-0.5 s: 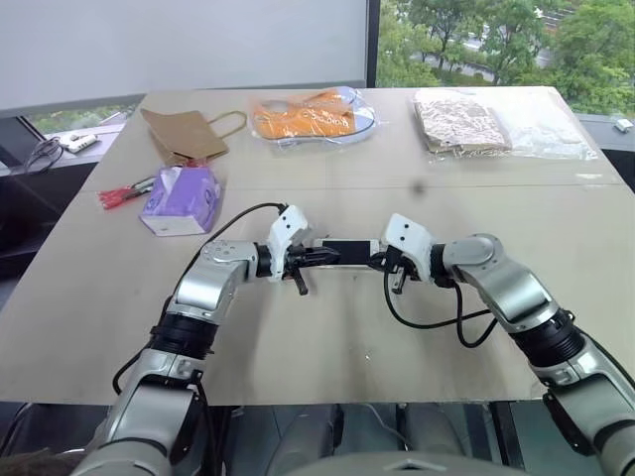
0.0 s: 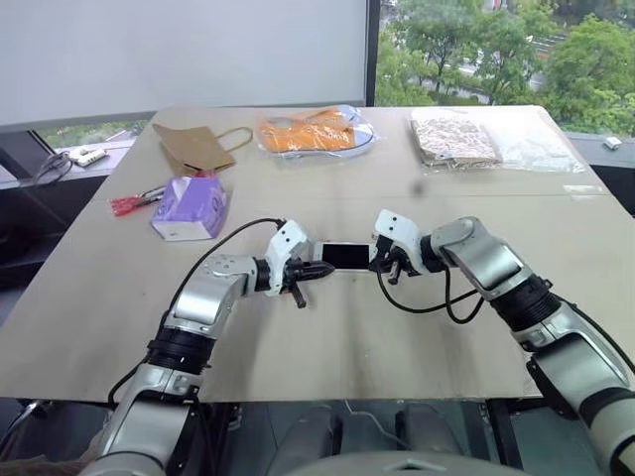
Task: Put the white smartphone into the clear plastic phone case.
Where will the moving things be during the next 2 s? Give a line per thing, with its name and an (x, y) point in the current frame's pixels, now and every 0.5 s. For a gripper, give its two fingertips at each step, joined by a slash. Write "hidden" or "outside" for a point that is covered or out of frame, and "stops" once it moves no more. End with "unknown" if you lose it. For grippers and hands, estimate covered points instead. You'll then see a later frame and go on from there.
left gripper: (333, 266)/(334, 269) (335, 254)/(336, 258) (320, 250)/(329, 260) (302, 243)/(319, 261) (285, 237)/(310, 262)
right gripper: (370, 264)/(368, 268) (371, 235)/(370, 239) (396, 245)/(387, 256) (428, 251)/(408, 272) (459, 257)/(430, 289)

